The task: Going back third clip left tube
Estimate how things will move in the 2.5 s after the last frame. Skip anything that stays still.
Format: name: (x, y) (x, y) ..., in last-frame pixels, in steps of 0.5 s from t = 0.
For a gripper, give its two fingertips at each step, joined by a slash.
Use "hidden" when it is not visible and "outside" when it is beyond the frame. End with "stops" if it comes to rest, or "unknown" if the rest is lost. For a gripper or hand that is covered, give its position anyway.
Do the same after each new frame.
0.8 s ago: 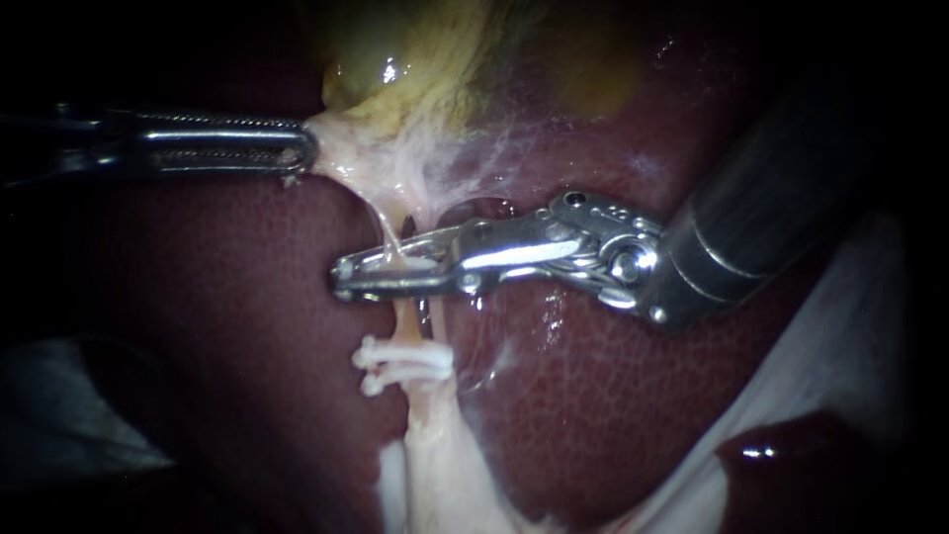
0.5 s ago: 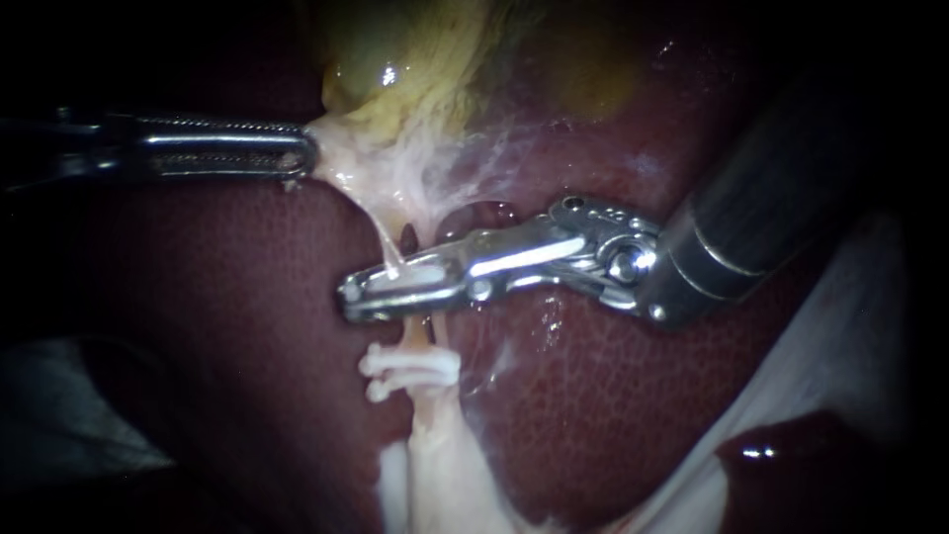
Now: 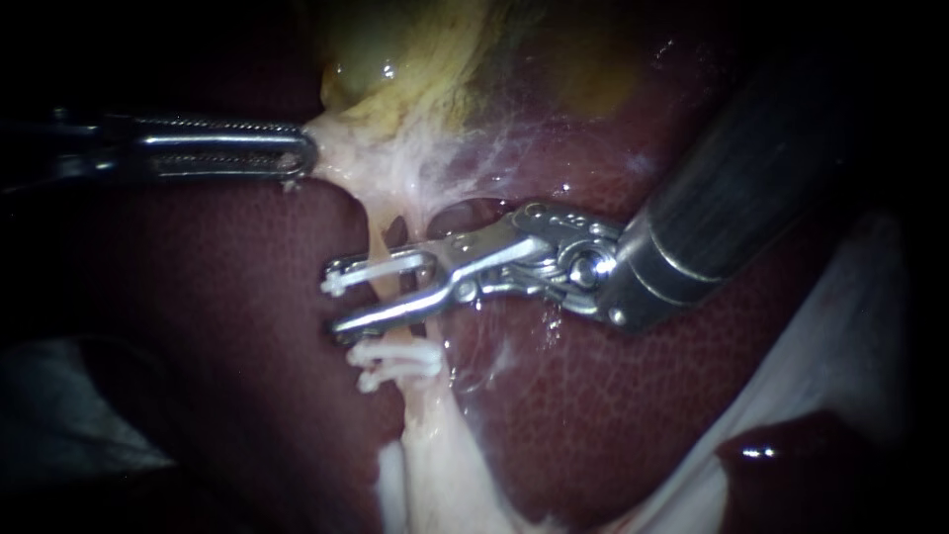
white surgical clip: (377, 271) (387, 266) (396, 261) stops
right gripper: (326, 273)/(332, 332) (372, 256)/(368, 325) (416, 241)/(408, 320) (457, 240)/(457, 324) (501, 247)/(505, 336) (544, 254)/(553, 347)

